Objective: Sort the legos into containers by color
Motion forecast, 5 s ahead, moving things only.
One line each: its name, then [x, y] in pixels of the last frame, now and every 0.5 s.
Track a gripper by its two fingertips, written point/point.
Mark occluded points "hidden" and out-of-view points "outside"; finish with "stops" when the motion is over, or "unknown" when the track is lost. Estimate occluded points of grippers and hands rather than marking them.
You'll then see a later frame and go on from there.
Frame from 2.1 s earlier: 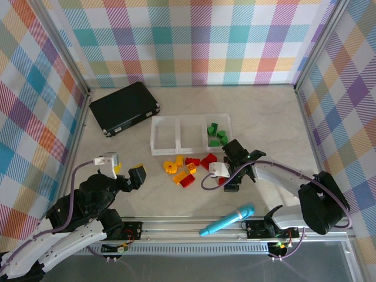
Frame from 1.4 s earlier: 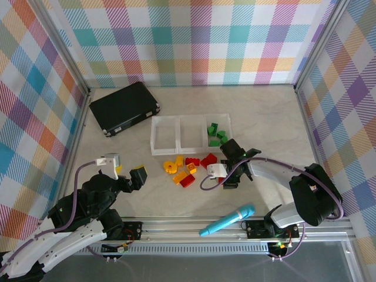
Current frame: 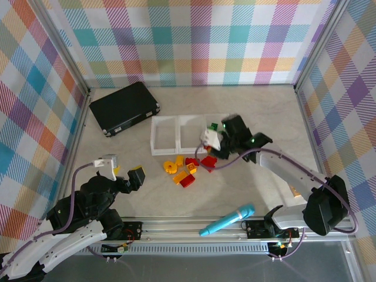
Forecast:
small red lego brick: [208, 148] [190, 120] [191, 129] [191, 138] [190, 141] stops
robot's left gripper: [120, 165]/[141, 166] [121, 166]/[142, 166] [123, 166]/[144, 166] [127, 168]/[148, 167] [141, 170]/[162, 170] [159, 170]/[181, 171] [163, 168]/[185, 169] [158, 165]/[180, 166] [152, 166]/[175, 167] stops
robot's right gripper: [209, 150]/[211, 144] [189, 122]/[194, 120] [189, 135]/[194, 134] [186, 136]/[196, 135] [193, 132]/[206, 131] [220, 146]/[238, 146] [214, 165]/[230, 166] [204, 168]/[220, 166] [200, 169]/[211, 167] [201, 168]/[211, 165] [206, 169]/[212, 167]

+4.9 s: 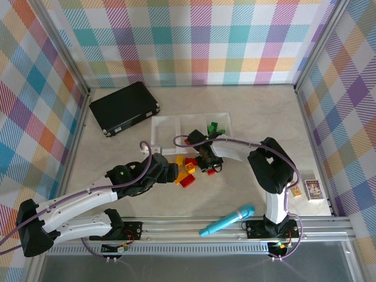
long red lego brick: [209, 169] [200, 149] [189, 132] [188, 132] [187, 131] [187, 130] [187, 129] [187, 129] [187, 129] hidden hidden
small red lego brick: hidden hidden [210, 157] [210, 157] hidden hidden hidden hidden hidden hidden [195, 135]
robot's left gripper: [151, 167]/[173, 167] [150, 167]/[172, 167] [145, 167]/[168, 167] [144, 168]/[166, 168] [150, 168]/[172, 168] [148, 168]/[170, 168] [148, 168]/[170, 168] [147, 168]/[169, 168] [146, 168]/[168, 168] [139, 169]/[161, 168] [139, 170]/[161, 169]
robot's right gripper: [206, 169]/[211, 166] [196, 143]/[202, 141] [186, 130]/[191, 129] [188, 136]/[202, 131] [205, 156]/[222, 157] [205, 157]/[219, 161] [207, 156]/[215, 157] [208, 153]/[217, 154] [184, 129]/[192, 128] [187, 131]/[195, 128] [187, 135]/[200, 130]

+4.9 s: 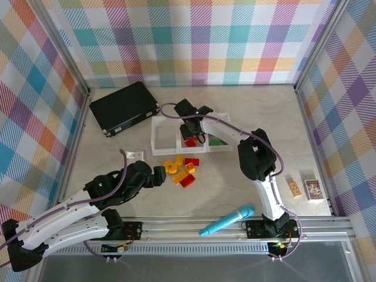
robot's left gripper: [139, 170]/[161, 169] [140, 173]/[162, 172] [151, 177]/[172, 176] [172, 182]/[188, 188] [179, 187]/[194, 194] [179, 186]/[195, 191] [179, 184]/[195, 190] [181, 172]/[197, 179] [186, 173]/[201, 179] [185, 178]/[196, 185] [185, 180]/[191, 184]
robot's right gripper: [188, 135]/[199, 130] [189, 132]/[204, 128] [205, 155]/[221, 153] [221, 158]/[238, 157] [224, 158]/[242, 158] [225, 158]/[242, 158] [227, 159]/[245, 159] [228, 160]/[246, 160] stops

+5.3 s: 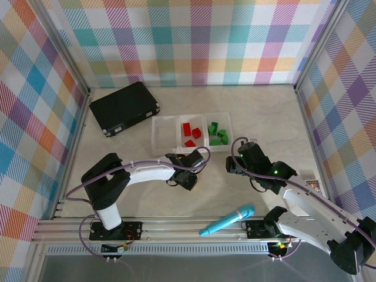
robot's left gripper: [186, 180]/[191, 183] [190, 135]/[196, 137] [188, 133]/[198, 135] [174, 130]/[195, 134] [134, 159]/[157, 157] [125, 168]/[147, 163] [125, 170]/[147, 166] [124, 172]/[146, 168] [124, 177]/[145, 172] [128, 181]/[149, 176] [138, 181]/[159, 179]
robot's right gripper: [231, 161]/[249, 161] [235, 158]/[253, 159] [233, 162]/[252, 162] [222, 164]/[241, 166] [194, 167]/[214, 169] [184, 164]/[200, 166] [188, 165]/[199, 165] [192, 164]/[194, 164] [168, 124]/[173, 124] [164, 131]/[169, 130] [164, 136]/[178, 130]

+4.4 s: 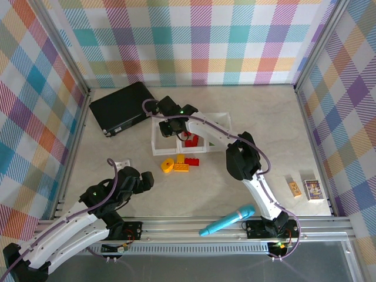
rounded yellow lego piece: [167, 165] [167, 165] [167, 165] hidden [167, 166] hidden hidden hidden [170, 142] hidden hidden
robot's left gripper: [127, 181]/[148, 176] [136, 182]/[157, 179] [155, 171]/[174, 175] [160, 165]/[174, 169] [161, 162]/[172, 165] [163, 162]/[170, 163] [158, 131]/[167, 131] [161, 129]/[172, 128] [154, 131]/[173, 130] [160, 157]/[178, 157] [170, 160]/[185, 160]
robot's right gripper: [165, 132]/[170, 130] [161, 134]/[174, 129] [189, 135]/[204, 132] [209, 145]/[225, 143] [209, 146]/[225, 144] [210, 146]/[226, 145] [213, 145]/[229, 144] [217, 147]/[234, 145] [218, 149]/[235, 148] [218, 153]/[234, 153] [221, 157]/[237, 157]

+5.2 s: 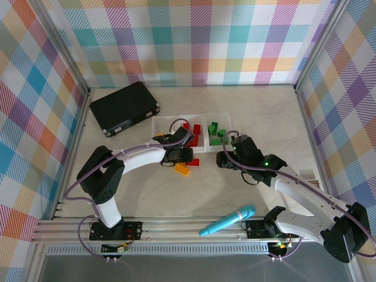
yellow lego brick: [181, 159] [181, 160] [180, 161] [175, 157] [168, 141] [168, 128] [172, 127] stops
robot's left gripper: [174, 157]/[188, 156] [174, 155]/[186, 155] [173, 156]/[182, 155] [171, 158]/[177, 157] [160, 131]/[166, 130] [163, 124]/[171, 123] [159, 125]/[176, 123] [180, 143]/[194, 150] [191, 161]/[200, 172] [191, 156]/[199, 167] [192, 159]/[198, 168]
robot's right gripper: [221, 157]/[237, 157] [222, 158]/[238, 158] [222, 157]/[238, 158] [223, 158]/[240, 158] [224, 158]/[240, 158] [224, 157]/[241, 158] [227, 159]/[244, 159] [227, 159]/[245, 160] [229, 161]/[246, 162] stops

